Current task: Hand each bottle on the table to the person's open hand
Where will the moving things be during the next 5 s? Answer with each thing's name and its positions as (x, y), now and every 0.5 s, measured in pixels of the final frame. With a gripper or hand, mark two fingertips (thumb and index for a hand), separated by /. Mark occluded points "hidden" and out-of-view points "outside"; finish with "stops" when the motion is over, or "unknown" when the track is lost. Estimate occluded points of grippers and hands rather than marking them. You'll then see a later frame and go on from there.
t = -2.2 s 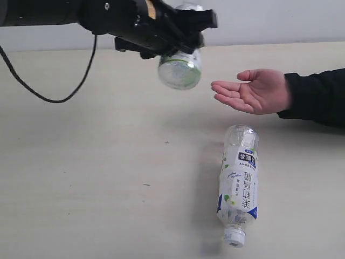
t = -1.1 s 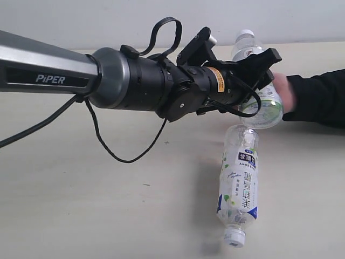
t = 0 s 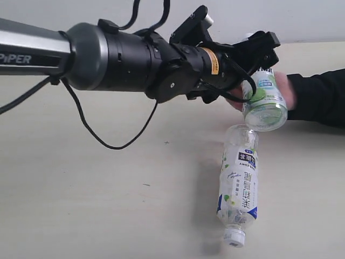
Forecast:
clear bottle with green label: (261, 85) (292, 66) (317, 51) hidden hidden hidden hidden hidden hidden hidden hidden
person's hand: (249, 73)/(222, 86) (287, 47)/(268, 50) (318, 26)/(305, 21) outside outside outside outside outside (244, 31)/(223, 35) (236, 46)/(210, 53) (232, 54)/(203, 64)
robot's left gripper: (248, 97)/(298, 69) (203, 74)/(209, 74) (114, 82)/(114, 82) (30, 117)/(30, 117) (20, 127)/(21, 127) stops
robot's right gripper: outside outside outside outside outside outside outside (256, 112)/(256, 112) (228, 162)/(229, 162) (201, 170)/(250, 177) (194, 178)/(247, 186)

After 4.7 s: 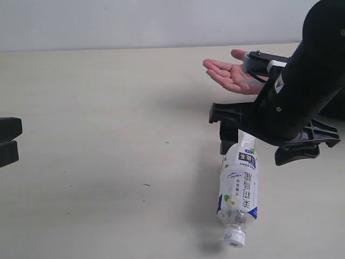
clear bottle with white and blue label: (239, 183) (239, 183) (244, 188) (251, 172) (265, 102) (253, 85) (251, 86) (248, 84) (248, 83) (283, 88) (333, 93)
person's hand: (232, 52)/(205, 61) (231, 55)/(202, 66) (231, 58)/(202, 68) (232, 58)/(202, 69) (233, 62)/(205, 73) (237, 69)/(210, 80) (237, 69)/(210, 80) (236, 68)/(208, 79) (237, 69)/(209, 80) (261, 68)/(255, 93) (297, 65)/(322, 110)
robot's right gripper: (196, 170)/(251, 178) (194, 185)/(245, 193) (197, 191)/(234, 196) (197, 185)/(239, 188) (211, 73)/(254, 75) (200, 98)/(231, 93) (200, 97)/(230, 91) (196, 93)/(228, 87) (191, 93)/(232, 84) (230, 12)/(253, 7) (278, 27)/(278, 27)

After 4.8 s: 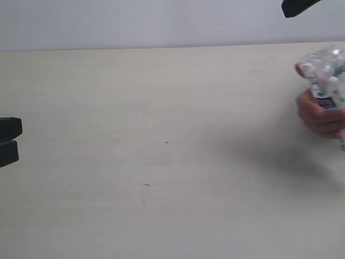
robot's left gripper: (20, 127)/(21, 127) (20, 127)/(21, 127) (20, 127)/(21, 127) (9, 120)/(9, 120) outside outside outside outside outside outside outside
robot's right gripper: (254, 20)/(255, 20) (318, 0)/(319, 0) outside outside stops

